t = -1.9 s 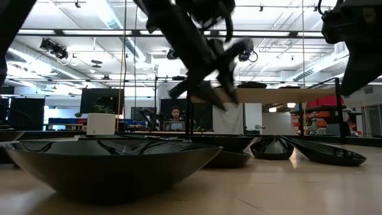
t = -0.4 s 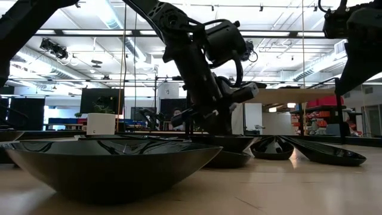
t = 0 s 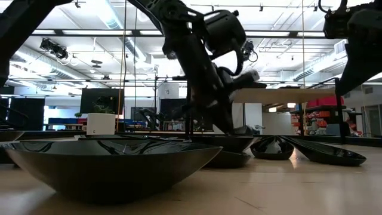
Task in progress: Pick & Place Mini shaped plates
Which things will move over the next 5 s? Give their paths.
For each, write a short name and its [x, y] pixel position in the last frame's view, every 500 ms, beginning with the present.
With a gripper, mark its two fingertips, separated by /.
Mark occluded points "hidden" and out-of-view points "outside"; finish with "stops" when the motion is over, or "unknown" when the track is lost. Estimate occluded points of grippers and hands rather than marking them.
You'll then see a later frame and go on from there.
black teardrop mini plate: [241, 132] [249, 36] [226, 47] [220, 71] [221, 81] [218, 86] [218, 87] stops
robot's left gripper: [231, 137]/[232, 136] [240, 50]/[241, 50] [222, 50]/[223, 50] [215, 75]/[216, 74] [215, 83]/[216, 82] [212, 83]/[216, 81] [210, 84]/[210, 84] [219, 80]/[220, 80] [220, 83]/[220, 83] [226, 80]/[226, 80] [225, 78]/[225, 78]
robot's right gripper: [339, 94]/[339, 94] [344, 83]/[344, 83] [329, 79]/[329, 79] [327, 77]/[327, 77] [323, 77]/[323, 77] [323, 76]/[323, 77] [322, 76]/[322, 76] [321, 76]/[322, 76] stops

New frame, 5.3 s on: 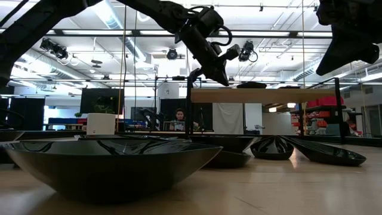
robot's left gripper: [229, 85]/[229, 85] [220, 91]/[221, 91] [219, 85]/[219, 85] [226, 78]/[227, 78] [223, 84]/[224, 84] [219, 81]/[219, 81] [202, 53]/[202, 53] [167, 83]/[168, 83] [127, 104]/[127, 104] [128, 53]/[128, 52] [131, 48]/[131, 47]
robot's right gripper: [319, 73]/[319, 73] [317, 74]/[317, 74] [316, 73]/[316, 74] [311, 74]/[311, 74] [310, 73]/[310, 73] [309, 72]/[309, 72] [305, 68]/[305, 68] [311, 78]/[312, 79] [254, 94]/[259, 105] [232, 119]/[239, 127] [234, 137]/[238, 140]

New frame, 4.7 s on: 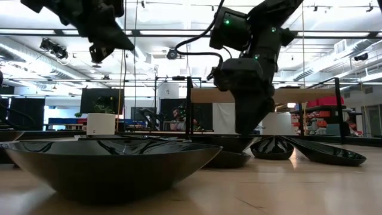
black round mini plate: [224, 144] [226, 140] [225, 111] [228, 88] [239, 86] [250, 83] stops
robot's left gripper: [133, 47]/[133, 47] [133, 49]/[133, 48] [135, 51]/[135, 51] [136, 51]/[136, 51] [139, 56]/[139, 55] [141, 58]/[141, 57] [140, 57]/[140, 57] [140, 57]/[140, 56] [140, 57]/[140, 56] [123, 50]/[123, 49] [108, 57]/[108, 56]
robot's right gripper: [239, 133]/[244, 137] [230, 138]/[232, 140] [236, 130]/[236, 130] [231, 51]/[231, 51] [263, 60]/[263, 60] [262, 80]/[263, 81] [252, 71]/[262, 76] [250, 7]/[255, 13] outside [178, 84]/[177, 87] [182, 118]/[172, 117]

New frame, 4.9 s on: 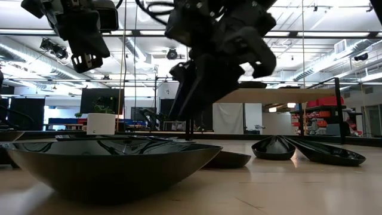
black square mini plate: [162, 145] [162, 145] [165, 146] [202, 120] [244, 91] [286, 62] [288, 70] [284, 82] stops
robot's left gripper: [107, 56]/[107, 55] [109, 58]/[109, 57] [111, 58]/[110, 58] [112, 59]/[112, 59] [126, 54]/[126, 54] [144, 48]/[144, 47] [150, 53]/[150, 53] stops
robot's right gripper: [182, 117]/[174, 117] [186, 135]/[177, 131] [191, 150]/[182, 144] [184, 136]/[183, 135] [225, 5]/[224, 6] [296, 49]/[296, 48] [290, 77]/[290, 76] [290, 82]/[290, 81] [292, 82]/[289, 78] [293, 77]/[293, 75] [287, 79]/[287, 78]

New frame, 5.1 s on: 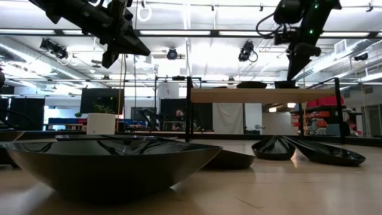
black teardrop mini plate: [327, 152] [327, 152] [327, 152] [327, 152] [327, 152] [327, 152] [327, 152] [328, 152] [327, 140] [297, 77] [214, 33]
robot's right gripper: [289, 80]/[288, 80] [295, 80]/[295, 79] [286, 90]/[286, 90] [289, 91]/[289, 91] [285, 76]/[285, 76] [248, 31]/[248, 31] [305, 68]/[307, 74] [331, 145]/[335, 147] [331, 149]/[332, 150] [298, 61]/[298, 61] [222, 37]/[222, 37]

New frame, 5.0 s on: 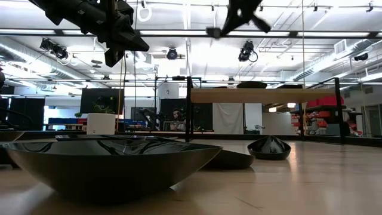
black teardrop mini plate: [214, 33] [218, 73] [220, 81] [219, 87] stops
robot's right gripper: [222, 37]/[222, 37] [225, 75]/[225, 75] [226, 81]/[227, 81] [225, 85]/[226, 86] [216, 69]/[223, 73] [213, 78]/[214, 78] [219, 83]/[219, 83] [221, 86]/[221, 86] [218, 80]/[218, 80] [215, 43]/[215, 43] [287, 51]/[287, 51]

